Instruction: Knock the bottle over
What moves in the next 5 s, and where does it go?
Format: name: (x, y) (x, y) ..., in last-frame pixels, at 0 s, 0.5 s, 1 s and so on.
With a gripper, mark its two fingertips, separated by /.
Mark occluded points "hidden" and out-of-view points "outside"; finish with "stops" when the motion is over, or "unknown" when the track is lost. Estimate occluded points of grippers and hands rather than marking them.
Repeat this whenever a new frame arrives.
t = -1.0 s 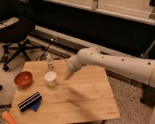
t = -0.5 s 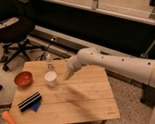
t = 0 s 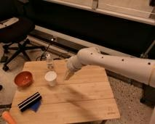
robot's right gripper: (63, 78)/(61, 61) (63, 78)/(61, 61) (62, 75)/(60, 58) (58, 63)/(55, 44) (53, 47)/(47, 27) (37, 33)/(29, 16) (24, 31)/(21, 27) (22, 36)/(21, 35) (24, 45)/(23, 44) (30, 52)/(29, 51) (41, 56)/(41, 55)

